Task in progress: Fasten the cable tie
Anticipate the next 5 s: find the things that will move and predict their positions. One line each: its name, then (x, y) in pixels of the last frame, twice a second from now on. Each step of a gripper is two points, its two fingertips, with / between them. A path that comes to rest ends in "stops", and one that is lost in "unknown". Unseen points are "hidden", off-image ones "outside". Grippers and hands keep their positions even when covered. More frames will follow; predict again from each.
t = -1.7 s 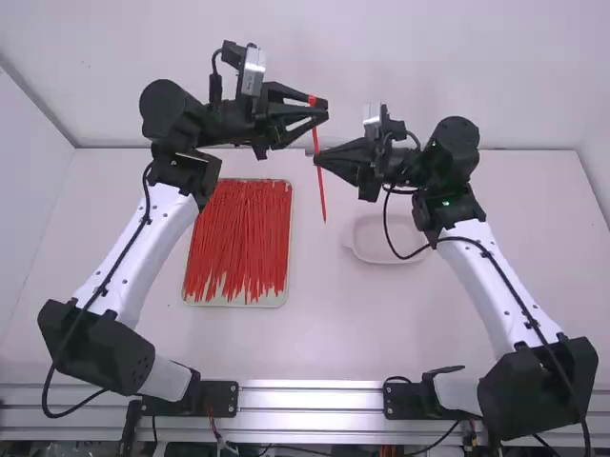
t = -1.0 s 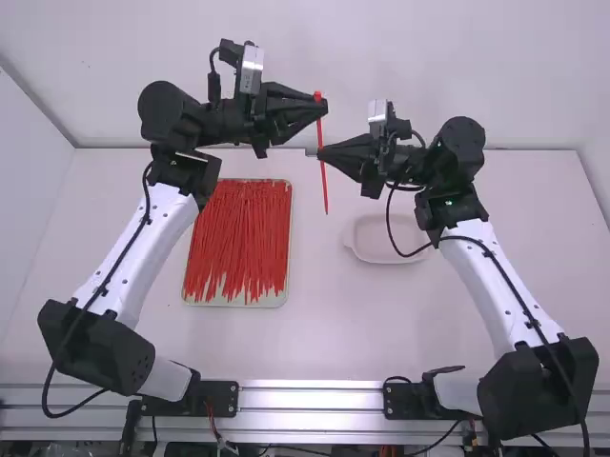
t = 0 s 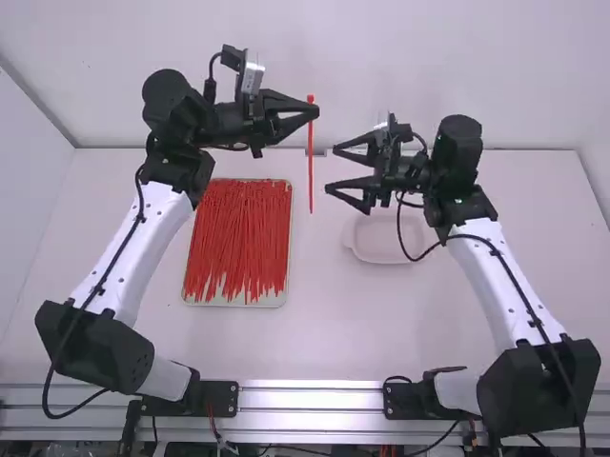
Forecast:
red cable tie: (311, 152) (311, 156) (302, 157) (292, 153) (291, 164) (302, 180) (298, 177) (301, 176) (305, 174) stops
robot's left gripper: (317, 110)/(317, 110) (317, 112)/(317, 112) (305, 108)/(305, 108) (291, 96)/(291, 96) (286, 105)/(286, 105) (309, 120)/(309, 120) (300, 117)/(300, 117) (303, 114)/(303, 114) (305, 112)/(305, 112) stops
robot's right gripper: (326, 187)/(333, 149) (320, 210)/(324, 171) (321, 204)/(330, 166) (317, 199)/(331, 156) (314, 210)/(317, 158) (316, 209)/(313, 162) (313, 218)/(309, 188) (306, 228)/(305, 211) (306, 221)/(306, 217) (309, 218)/(309, 214) (310, 216)/(310, 212)

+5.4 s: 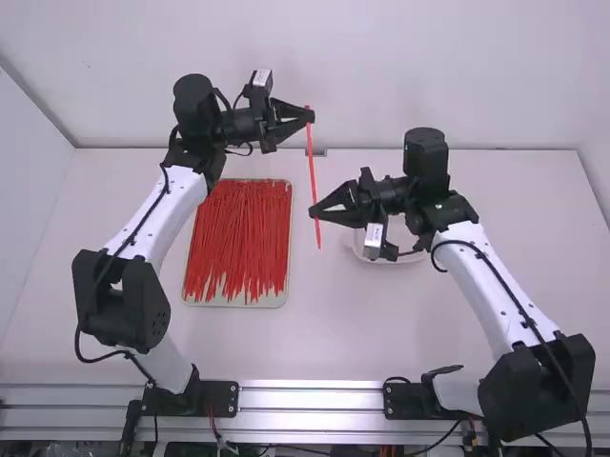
red cable tie: (313, 175) (313, 172) (312, 170) (312, 168) (312, 165) (311, 160) (311, 155) (310, 150) (311, 151) (312, 153) (314, 156)
robot's left gripper: (313, 114)/(313, 114) (312, 115)/(312, 115) (313, 119)/(313, 119) (313, 119)/(313, 119) (313, 120)/(313, 120) (312, 118)/(312, 118) (312, 120)/(312, 120) (314, 119)/(314, 119) (317, 121)/(317, 121) (317, 127)/(317, 127) (320, 133)/(320, 133)
robot's right gripper: (311, 213)/(311, 213) (311, 213)/(311, 213) (312, 210)/(312, 210) (310, 205)/(310, 205) (311, 206)/(311, 206) (300, 170)/(300, 170) (305, 168)/(305, 168) stops

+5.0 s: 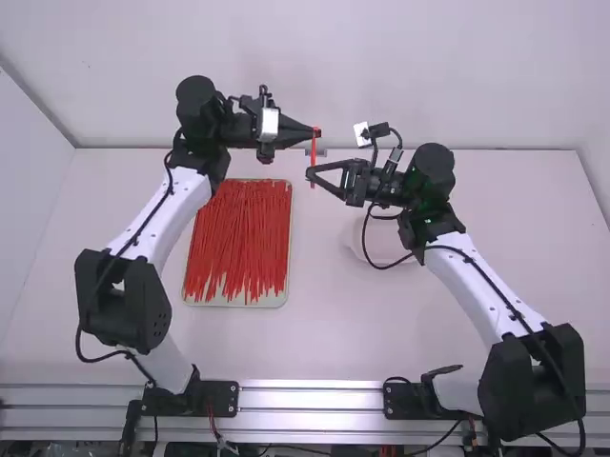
robot's right gripper: (307, 171)/(307, 171) (307, 171)/(307, 171) (309, 169)/(309, 169) (309, 168)/(309, 168) (309, 169)/(309, 169) (309, 169)/(309, 169) (309, 169)/(309, 169) (310, 166)/(310, 166) (312, 164)/(312, 164) (313, 162)/(313, 162) (313, 158)/(313, 158)

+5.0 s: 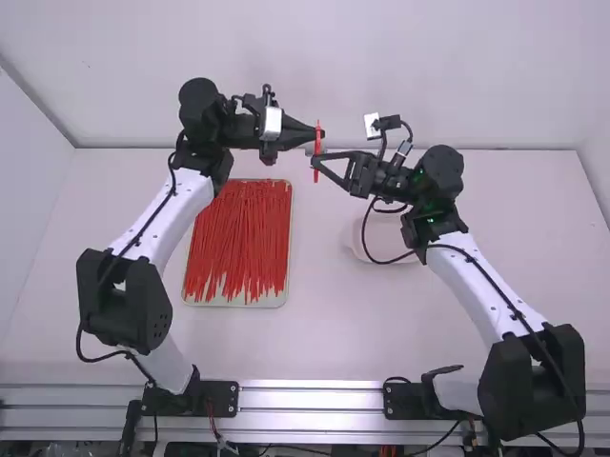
red cable tie: (317, 152) (319, 154) (321, 156) (321, 157) (320, 163) (326, 174) (334, 180) (337, 182) (337, 182) (341, 184) (344, 185)
robot's left gripper: (324, 134)/(324, 134) (326, 141)/(326, 141) (327, 144)/(327, 144) (330, 151)/(330, 151) (328, 158)/(328, 158) (333, 170)/(333, 170) (340, 175)/(340, 175) (344, 177)/(344, 177) (344, 177)/(344, 177) (348, 180)/(348, 180) (351, 187)/(351, 187)
robot's right gripper: (313, 158)/(313, 158) (316, 156)/(316, 156) (318, 155)/(318, 155) (321, 152)/(321, 152) (331, 155)/(337, 154) (339, 155)/(344, 152) (341, 153)/(344, 153) (340, 154)/(341, 154) (341, 154)/(341, 154) (341, 155)/(341, 155) (347, 150)/(347, 150)

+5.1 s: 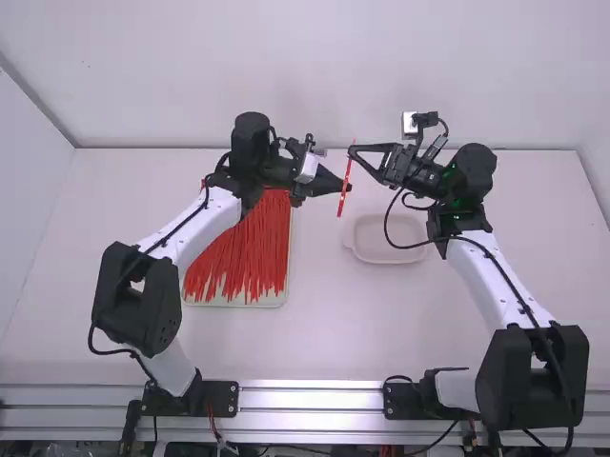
red cable tie: (345, 185) (345, 187) (351, 176) (353, 163) (354, 152) (354, 142) (365, 155) (379, 174) (392, 190) (397, 200) (394, 219)
robot's left gripper: (351, 189)/(351, 189) (349, 204)/(349, 204) (346, 213)/(346, 213) (351, 198)/(351, 198) (353, 178)/(353, 178) (354, 177)/(354, 177) (353, 156)/(353, 186) (307, 182)/(319, 192) (285, 208)/(302, 218) (277, 205)/(295, 214) (278, 204)/(296, 214)
robot's right gripper: (350, 148)/(350, 148) (352, 142)/(352, 142) (363, 122)/(363, 122) (363, 117)/(369, 133) (346, 147)/(353, 158) (339, 155)/(341, 156) (341, 159)/(341, 159) (370, 187)/(370, 187) (383, 203)/(383, 203) (390, 217)/(390, 217) (383, 229)/(383, 229)

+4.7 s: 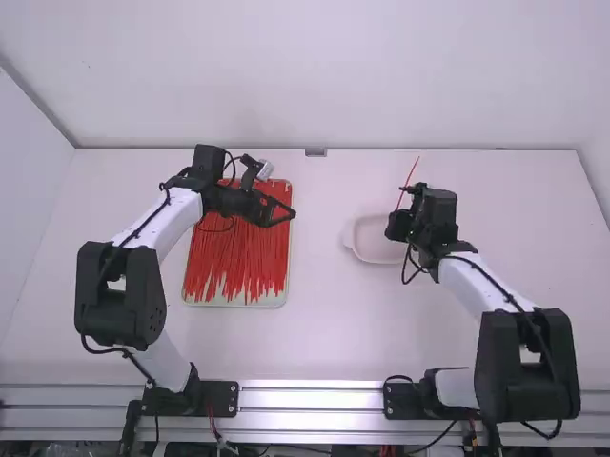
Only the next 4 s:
red cable tie: (399, 205) (387, 225) (379, 233) stops
robot's left gripper: (278, 205)/(295, 214) (278, 204)/(296, 214) (278, 203)/(296, 213) (271, 201)/(289, 209) (264, 193)/(282, 202) (250, 194)/(269, 201) (231, 212)/(244, 216) (211, 250)/(212, 250) (208, 279)/(208, 279)
robot's right gripper: (389, 214)/(389, 214) (378, 220)/(378, 220) (361, 224)/(394, 231) (369, 220)/(405, 227) (384, 215)/(420, 221) (419, 217)/(449, 219) (427, 243)/(441, 243) (427, 273)/(428, 273) (433, 265)/(433, 265)

